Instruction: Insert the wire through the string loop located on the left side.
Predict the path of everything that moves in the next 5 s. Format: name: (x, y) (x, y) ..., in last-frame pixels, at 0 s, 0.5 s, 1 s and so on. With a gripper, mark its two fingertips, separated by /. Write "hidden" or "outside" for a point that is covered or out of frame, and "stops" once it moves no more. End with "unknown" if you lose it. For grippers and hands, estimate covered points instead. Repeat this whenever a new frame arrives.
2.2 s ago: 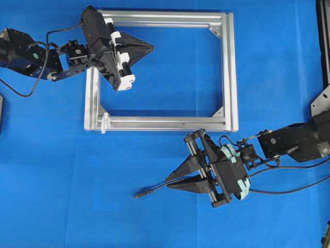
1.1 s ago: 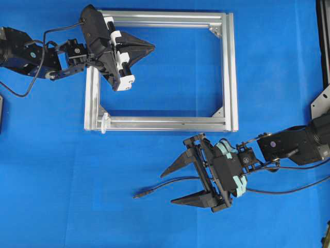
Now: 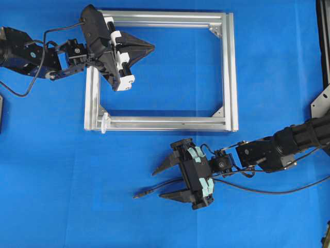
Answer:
black wire with plug: (232, 185) (231, 185) (230, 184) (230, 183) (230, 182) (230, 182) (229, 179) (227, 156) (225, 145) (219, 146) (215, 151)
robot's right gripper: (161, 198)/(155, 176) (159, 186)/(158, 186) (158, 186)/(158, 186) (160, 185)/(159, 184) (160, 185)/(159, 184) (160, 185)/(159, 184) (159, 184)/(159, 183) (154, 136)/(154, 135) (154, 119)/(154, 119) (146, 119)/(146, 119) (136, 125)/(136, 125)

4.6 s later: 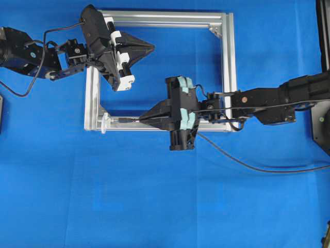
black wire with plug: (217, 147) (215, 152) (214, 152) (214, 152) (214, 152) (212, 153) (206, 155) (202, 156) stops
robot's left gripper: (154, 46)/(154, 48) (153, 46)/(154, 48) (153, 46)/(154, 48) (153, 46)/(154, 48) (153, 46)/(154, 48) (153, 46)/(154, 49) (153, 47)/(154, 49) (153, 47)/(154, 49) (142, 49)/(142, 51) (102, 53)/(102, 55) (92, 54)/(93, 56)
robot's right gripper: (142, 120)/(142, 120) (136, 125)/(136, 125) (136, 125)/(136, 124) (136, 125)/(136, 124) (136, 125)/(136, 125) (135, 125)/(135, 124) (116, 126)/(116, 126) (107, 124)/(107, 124) stops

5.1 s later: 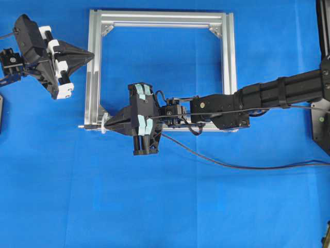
robot's left gripper: (92, 55)/(93, 57) (97, 101)/(97, 103) (94, 122)/(94, 124) (94, 115)/(92, 133) (95, 108)/(91, 143) (95, 111)/(91, 145) (94, 112)/(91, 145) (94, 112)/(91, 145) (94, 114)/(91, 141) (95, 122)/(95, 127) (94, 120)/(94, 125)

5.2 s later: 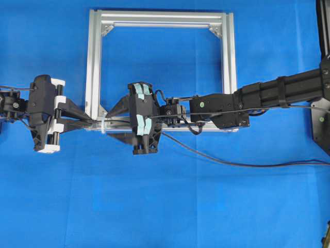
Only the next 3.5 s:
black wire with plug: (200, 153) (195, 154) (185, 156) (185, 157) (191, 164) stops
robot's left gripper: (91, 120)/(90, 125) (79, 120)/(78, 125) (57, 119)/(56, 124) (56, 119)/(55, 125) (58, 108)/(56, 137) (58, 103)/(55, 135) (54, 97)/(50, 131) (54, 97)/(50, 131)
robot's right gripper: (106, 139)/(107, 110) (111, 145)/(112, 109) (111, 148)/(111, 112) (111, 150)/(111, 114) (111, 150)/(111, 114) (106, 145)/(107, 106) (105, 140)/(106, 100) (106, 140)/(106, 100)

